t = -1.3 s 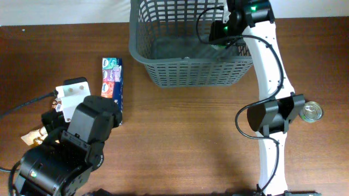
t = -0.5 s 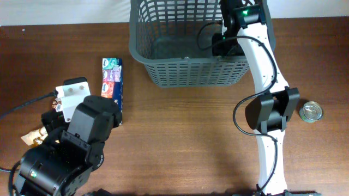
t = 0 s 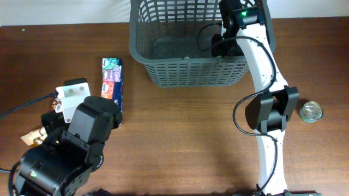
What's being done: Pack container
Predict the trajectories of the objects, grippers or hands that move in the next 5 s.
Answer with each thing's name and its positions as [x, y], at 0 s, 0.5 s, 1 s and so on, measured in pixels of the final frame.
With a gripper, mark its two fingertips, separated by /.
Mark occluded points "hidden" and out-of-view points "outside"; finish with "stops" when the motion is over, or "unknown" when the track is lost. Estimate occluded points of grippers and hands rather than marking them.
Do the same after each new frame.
robot's right gripper: [215, 54]/[230, 54] [214, 56]/[229, 55] [214, 57]/[229, 56] [214, 57]/[229, 56] [214, 57]/[229, 56] [211, 57]/[233, 56] [208, 55]/[232, 55] [210, 22]/[237, 22] [279, 9]/[310, 21] outside [336, 85]/outside

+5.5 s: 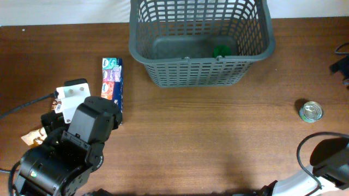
robot's right gripper: [333, 77]/outside [316, 90]/[333, 112] [314, 96]/[333, 116] [306, 102]/[325, 121] [303, 100]/[322, 119] [303, 99]/[322, 118] [305, 100]/[325, 119] [305, 99]/[325, 117] [301, 102]/[321, 120] [298, 105]/[317, 122] [298, 104]/[317, 121]

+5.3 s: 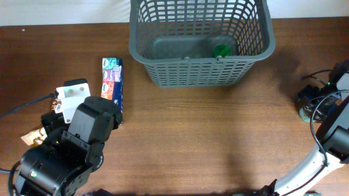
small tin can: [311, 112] [311, 112] [311, 112] [311, 112] [313, 109] [326, 95] [342, 76] [317, 7] hidden hidden hidden
robot's right gripper: [298, 104]/[317, 122] [301, 105]/[318, 124] [302, 107]/[317, 123] [303, 109]/[315, 121] [303, 109]/[315, 121] [304, 107]/[315, 119] [340, 64]/outside outside/[325, 8] [230, 4]/[250, 10] [223, 29]/[240, 32] [216, 42]/[232, 44]

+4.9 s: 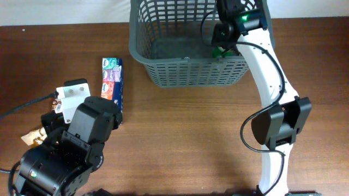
robot's left gripper: [60, 113]/[101, 104] [60, 113]/[101, 104] [60, 113]/[101, 104] [60, 113]/[101, 104] [60, 113]/[101, 104] [60, 113]/[101, 104] [60, 113]/[101, 104] [60, 113]/[101, 104] [69, 114]/[109, 106] [74, 107]/[113, 99] [68, 94]/[99, 82]
robot's right gripper: [218, 41]/[235, 43] [213, 49]/[230, 51] [218, 52]/[234, 54] [216, 60]/[231, 62] [214, 60]/[233, 62] [213, 63]/[236, 65] [223, 21]/[253, 25] [304, 8]/[338, 22] [342, 43]/outside [318, 68]/[342, 88] [318, 68]/[341, 88]

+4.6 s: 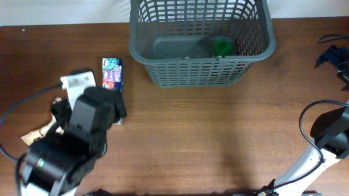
colourful tissue multipack: [111, 91] [111, 91] [111, 91] [111, 91] [111, 91] [111, 91] [111, 91] [110, 90] [124, 67] [141, 39] [157, 22]
robot's left gripper: [72, 100]/[111, 90] [72, 91]/[102, 82] [94, 91]/[118, 89] [94, 93]/[117, 91] [104, 90]/[128, 90] [99, 93]/[123, 93] [100, 95]/[124, 94] [109, 96]/[118, 96] [96, 79]/[101, 78] outside outside

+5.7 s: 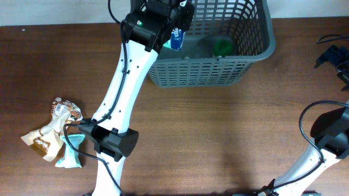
colourful tissue multipack: [177, 23] [182, 34] [191, 53] stops
robot's left gripper: [180, 4]/[186, 6] [172, 4]/[193, 11] outside/[184, 8] [56, 35]/[96, 24] [39, 81]/[60, 53] [62, 125]/[63, 99] [64, 142]/[58, 119] [59, 131]/[49, 109] [60, 129]/[43, 112] [63, 133]/[47, 117] [62, 130]/[47, 113]

